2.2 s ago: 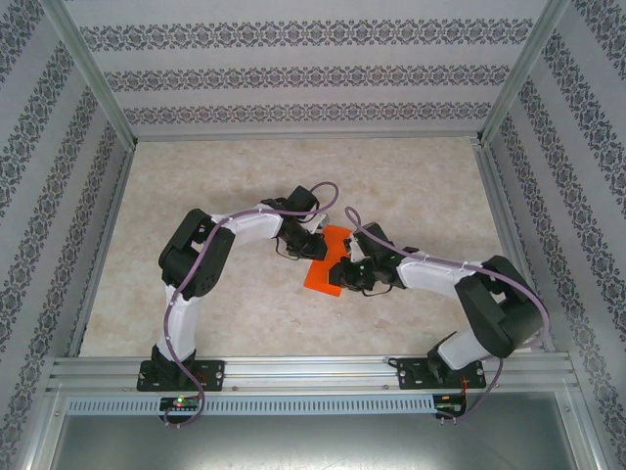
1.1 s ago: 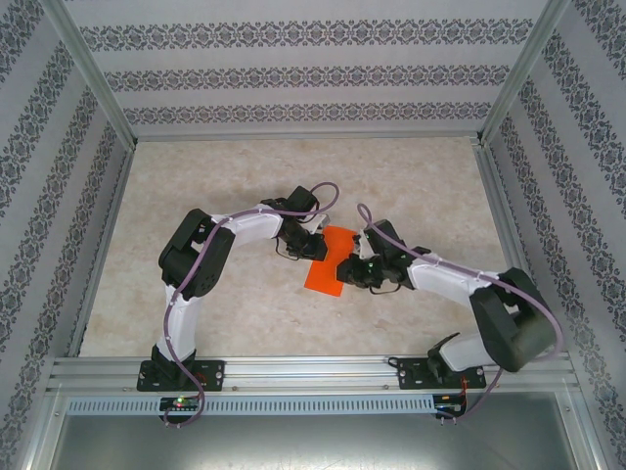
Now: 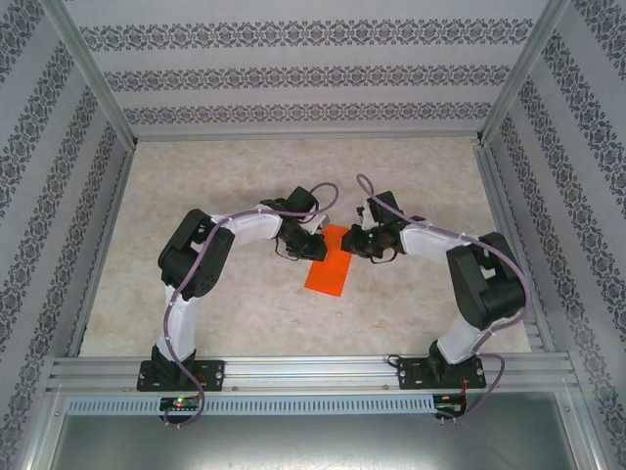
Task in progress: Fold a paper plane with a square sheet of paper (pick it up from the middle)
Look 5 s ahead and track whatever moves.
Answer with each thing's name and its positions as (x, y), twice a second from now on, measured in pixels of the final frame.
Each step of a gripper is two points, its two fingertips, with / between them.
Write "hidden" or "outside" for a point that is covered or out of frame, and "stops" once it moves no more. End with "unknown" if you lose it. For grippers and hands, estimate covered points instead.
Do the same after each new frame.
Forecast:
orange folded paper: (331, 260) (331, 261) (331, 261) (331, 262) (330, 262) (330, 262) (329, 262) (329, 261) (328, 261) (323, 257) (310, 239)
robot's left gripper: (319, 260)/(323, 261) (319, 260)/(323, 261) (319, 261)/(322, 261) (319, 261)/(322, 261) (319, 261)/(322, 261) (319, 261)/(322, 261) (318, 261)/(322, 261) (318, 262)/(322, 262) (319, 262)/(323, 262) (307, 254)/(321, 255) (278, 258)/(297, 257)
robot's right gripper: (343, 247)/(346, 249) (352, 245)/(355, 246) (351, 229)/(354, 231) (351, 231)/(354, 232) (356, 232)/(366, 236) (348, 242)/(358, 246) (341, 241)/(350, 245) (338, 245)/(345, 249) (337, 252)/(339, 253) (332, 248)/(332, 248) (318, 229)/(319, 229)

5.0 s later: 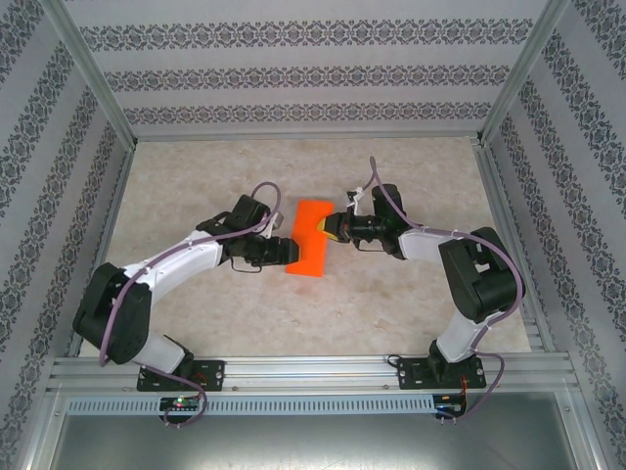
orange folded paper: (309, 238) (308, 231) (307, 232) (305, 238) (308, 247) (316, 251) (322, 252) stops
robot's left gripper: (278, 259)/(297, 258) (284, 258)/(300, 255) (291, 257)/(293, 257) (289, 263)/(290, 263) (295, 270)/(296, 269) (299, 271)/(300, 271) (301, 270)/(302, 269) (303, 269)/(304, 268) (307, 266)/(308, 265) (316, 258)/(317, 258) (324, 259)/(325, 258)
robot's right gripper: (318, 228)/(318, 228) (316, 220)/(316, 221) (315, 222)/(316, 222) (311, 228)/(311, 228) (312, 238)/(312, 238) (319, 243)/(325, 245) (336, 240)/(348, 243) (338, 240)/(345, 242) (338, 248)/(341, 249) stops

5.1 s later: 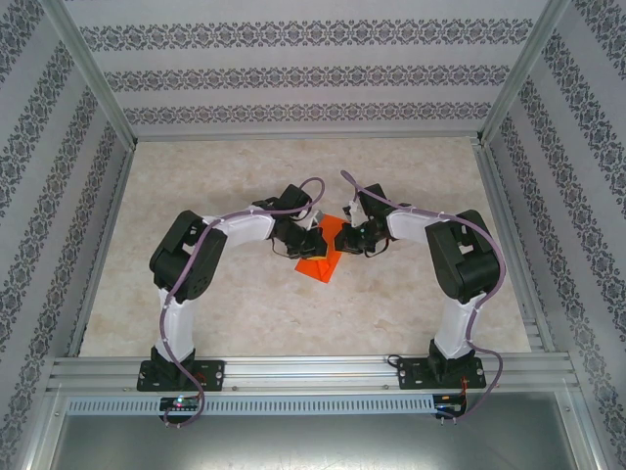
robot's left gripper: (325, 257)/(326, 257) (327, 256)/(329, 256) (327, 258)/(329, 258) (327, 258)/(329, 258) (330, 256)/(331, 256) (328, 254)/(329, 254) (328, 255)/(330, 254) (328, 254)/(338, 252) (329, 255)/(337, 254) (330, 257)/(331, 257) (331, 257)/(331, 257)

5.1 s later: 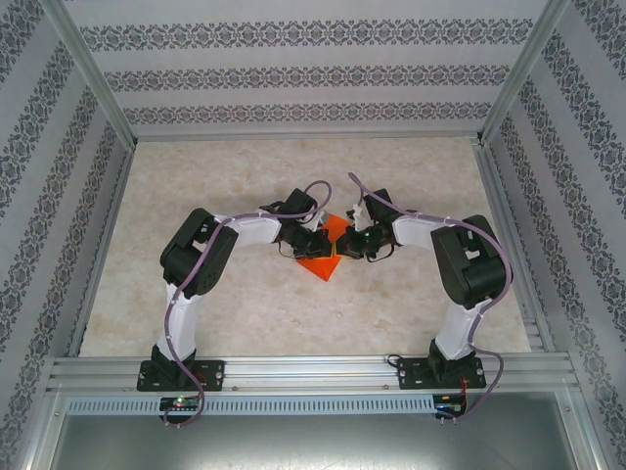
robot's right gripper: (336, 253)/(336, 253) (340, 256)/(340, 256) (341, 256)/(341, 256) (341, 256)/(342, 256) (341, 255)/(343, 255) (327, 258)/(328, 258) (326, 268)/(327, 268) (330, 271)/(330, 271) (327, 272)/(328, 272) (325, 277)/(325, 277) (326, 280)/(326, 280)

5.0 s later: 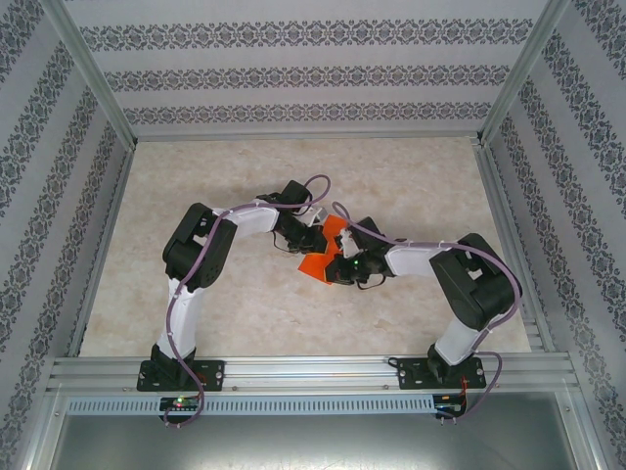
robot's left gripper: (324, 254)/(325, 254) (324, 255)/(325, 255) (324, 255)/(325, 255) (324, 255)/(325, 254) (318, 246)/(319, 246) (315, 242)/(317, 242) (322, 253)/(323, 253) (322, 261)/(324, 261) stops
robot's right gripper: (326, 280)/(326, 280) (330, 285)/(330, 285) (322, 269)/(322, 269) (327, 274)/(327, 274) (329, 276)/(329, 276) (328, 279)/(329, 279) (329, 280)/(329, 280) (329, 281)/(329, 281) (340, 292)/(340, 292) (333, 257)/(334, 257) (341, 263)/(341, 263)

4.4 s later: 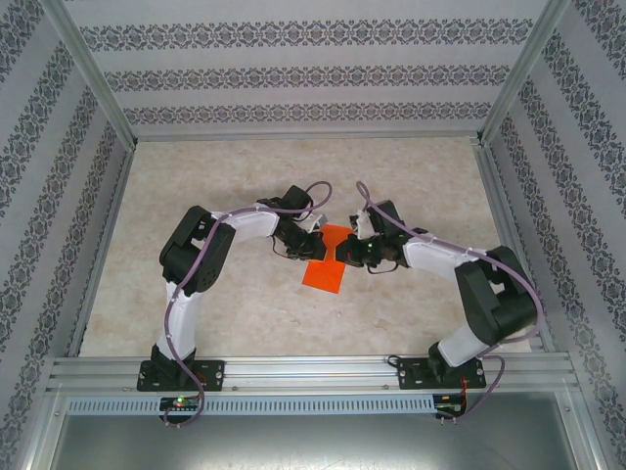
orange folded paper: (329, 258) (329, 258) (329, 258) (329, 258) (328, 257) (327, 257) (326, 253) (326, 245) (326, 243) stops
robot's left gripper: (323, 261)/(324, 261) (323, 261)/(324, 261) (323, 261)/(325, 261) (322, 250)/(330, 250) (304, 244)/(318, 244) (293, 244)/(310, 244) (299, 244)/(314, 242) (310, 239)/(323, 234) (322, 234)/(333, 228) (327, 234)/(337, 228) (330, 236)/(334, 234)
robot's right gripper: (335, 258)/(335, 258) (341, 263)/(341, 263) (351, 262)/(352, 262) (344, 257)/(350, 259) (336, 251)/(345, 252) (325, 262)/(333, 263) (329, 256)/(329, 256) (330, 241)/(330, 241) (333, 239)/(333, 239) stops

